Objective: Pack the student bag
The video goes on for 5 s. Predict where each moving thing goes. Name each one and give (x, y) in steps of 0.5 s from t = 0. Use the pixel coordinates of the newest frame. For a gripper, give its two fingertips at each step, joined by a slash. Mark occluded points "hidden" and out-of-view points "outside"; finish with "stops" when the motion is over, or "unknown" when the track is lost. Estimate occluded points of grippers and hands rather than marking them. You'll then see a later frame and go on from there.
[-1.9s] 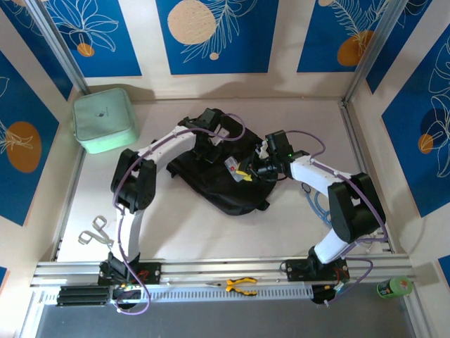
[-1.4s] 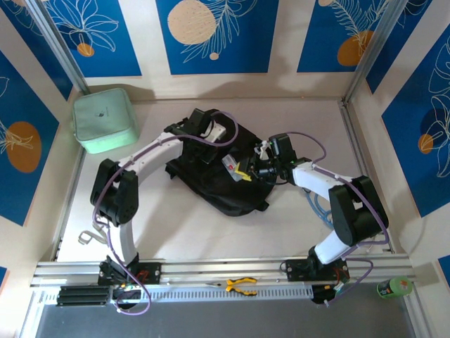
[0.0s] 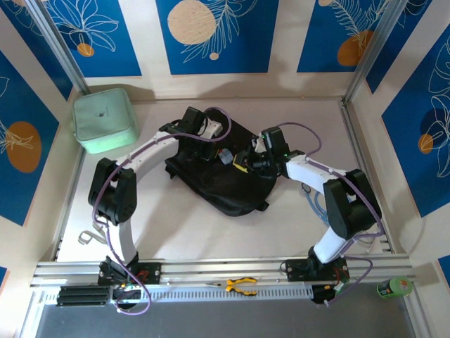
robot's left gripper: (214, 153)/(215, 153) (215, 152)/(216, 152) (212, 149)/(222, 151) (159, 157)/(174, 149) (140, 167)/(157, 154) (139, 166)/(157, 153) (139, 165)/(157, 153) (139, 166)/(157, 153) (139, 166)/(157, 153) (142, 166)/(160, 154) (186, 175)/(195, 167)
robot's right gripper: (234, 163)/(237, 165) (219, 155)/(220, 155) (236, 155)/(237, 155) (214, 154)/(228, 150) (196, 175)/(204, 165) (196, 171)/(202, 164) (196, 172)/(203, 165) (192, 177)/(200, 167) (197, 174)/(200, 171) (200, 166)/(201, 166) (211, 156)/(211, 156)

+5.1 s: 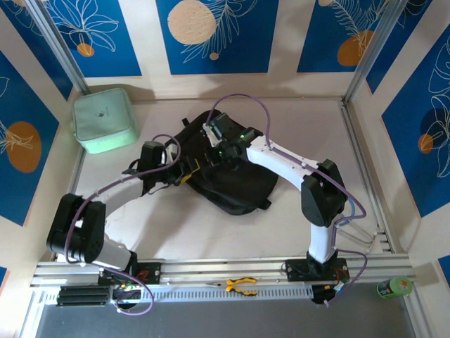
black backpack: (225, 161) (226, 161) (226, 161) (227, 159) (232, 154) (238, 149) (241, 146) stops
robot's left gripper: (190, 174)/(198, 167) (197, 171)/(204, 163) (200, 169)/(200, 169) (200, 171)/(200, 170) (201, 162)/(201, 162) (211, 129)/(211, 128) (191, 121)/(203, 115) (125, 161)/(148, 151) (112, 177)/(137, 170) (129, 165)/(153, 165) (130, 160)/(155, 160)
robot's right gripper: (212, 156)/(212, 156) (210, 157)/(210, 157) (215, 157)/(215, 156) (245, 137)/(246, 137) (253, 139)/(253, 139) (256, 136)/(257, 136) (253, 121)/(271, 126) (289, 141)/(315, 146) (299, 161)/(324, 167) (289, 157)/(313, 158) (290, 154)/(313, 155)

